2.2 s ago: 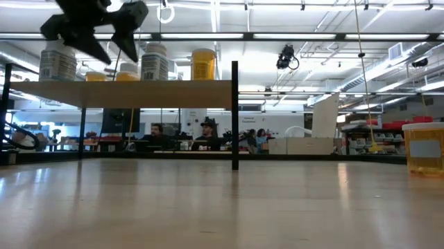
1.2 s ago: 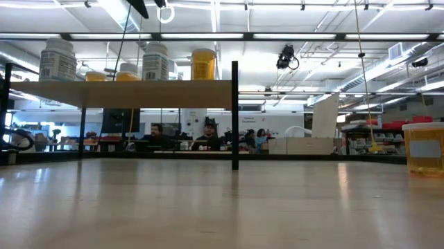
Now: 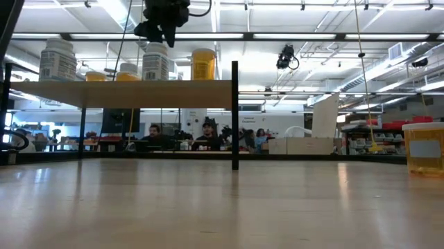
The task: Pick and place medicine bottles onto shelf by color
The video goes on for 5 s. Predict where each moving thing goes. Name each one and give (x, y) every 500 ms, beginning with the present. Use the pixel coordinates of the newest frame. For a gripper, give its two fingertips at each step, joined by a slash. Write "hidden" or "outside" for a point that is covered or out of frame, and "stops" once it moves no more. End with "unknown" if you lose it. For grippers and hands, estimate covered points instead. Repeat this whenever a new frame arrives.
robot's left gripper: (162, 55)/(171, 47) (135, 43)/(144, 35) (136, 48)/(143, 42) (139, 64)/(147, 59) (137, 66)/(147, 59) (134, 69)/(143, 65) (143, 56)/(152, 50) (134, 72)/(144, 67) (138, 80)/(149, 75) (139, 84)/(150, 80) (141, 88)/(152, 84)

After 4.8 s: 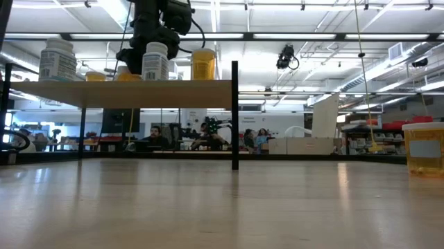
amber pill bottle: (129, 82) (130, 81) (140, 73) (147, 48) (147, 22) (136, 32) (126, 50) (120, 70) (132, 80) (138, 80) (138, 80)
robot's left gripper: (139, 86)/(150, 82) (143, 88)/(153, 84) (148, 83)/(157, 78) (154, 46)/(164, 42) (139, 13)/(153, 11) (129, 24)/(143, 22) (120, 36)/(131, 34) (112, 60)/(121, 59) (110, 67)/(121, 66) (132, 24)/(138, 26) (140, 10)/(131, 9)

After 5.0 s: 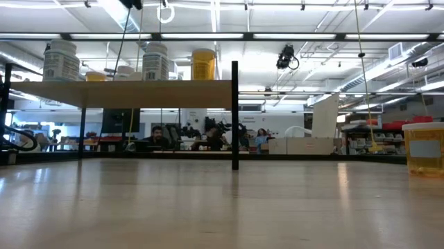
robot's left gripper: (140, 10)/(131, 9) (150, 42)/(138, 40) (152, 51)/(138, 50) (150, 52)/(135, 52) (151, 56)/(139, 56) (145, 66)/(131, 66) (147, 75)/(132, 76) (146, 77)/(129, 76) (148, 82)/(132, 81) (147, 84)/(130, 82) (153, 85)/(130, 83)

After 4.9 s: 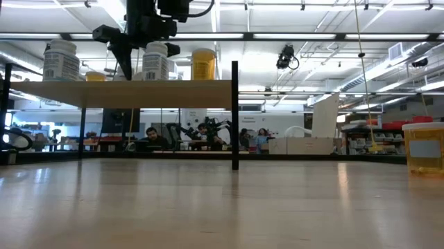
amber pill bottle: (142, 80) (142, 80) (147, 77) (154, 57) (161, 24) hidden (144, 5) (137, 24) (129, 50) stops
robot's left gripper: (153, 84)/(130, 82) (151, 92)/(132, 89) (148, 91)/(133, 88) (164, 59)/(156, 56) (174, 31)/(179, 24) outside outside (132, 23)/(146, 18) (123, 56)/(139, 52) (124, 59)/(139, 56) (130, 51)/(144, 48)

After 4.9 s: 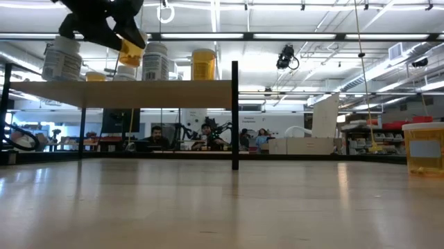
amber pill bottle: (132, 49) (129, 49) (125, 59) (122, 65) (122, 67) (122, 69) (121, 70) (127, 68) stops
large white medicine bottle: (63, 61) (58, 61) (56, 62) (54, 63) stops
robot's left gripper: (128, 53)/(143, 49) (125, 51)/(139, 48) (130, 53)/(145, 48) (116, 70)/(130, 69) (117, 75)/(134, 73) (115, 81)/(133, 78) (107, 87)/(131, 82) (118, 57)/(141, 50) (120, 8)/outside (133, 20)/(139, 11) (146, 33)/(138, 18)
robot's right gripper: outside outside outside outside outside outside outside outside outside outside outside/(355, 3)

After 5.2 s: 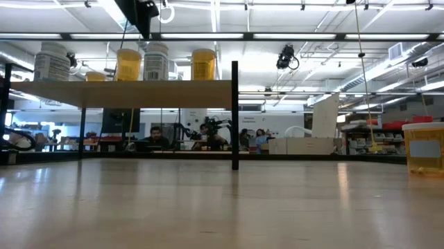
amber pill bottle: (128, 67) (128, 67) (128, 67) (128, 67) (130, 68) (130, 68) (130, 68) (127, 67) (122, 64) (112, 64) (99, 65)
robot's left gripper: (147, 39)/(135, 26) (143, 51)/(127, 38) (142, 59)/(126, 46) (140, 61)/(125, 48) (143, 62)/(131, 52) (142, 62)/(132, 50) (138, 72)/(129, 65) (136, 70)/(128, 62) (128, 68)/(119, 60) (123, 61)/(115, 52) (106, 71)/(96, 63)

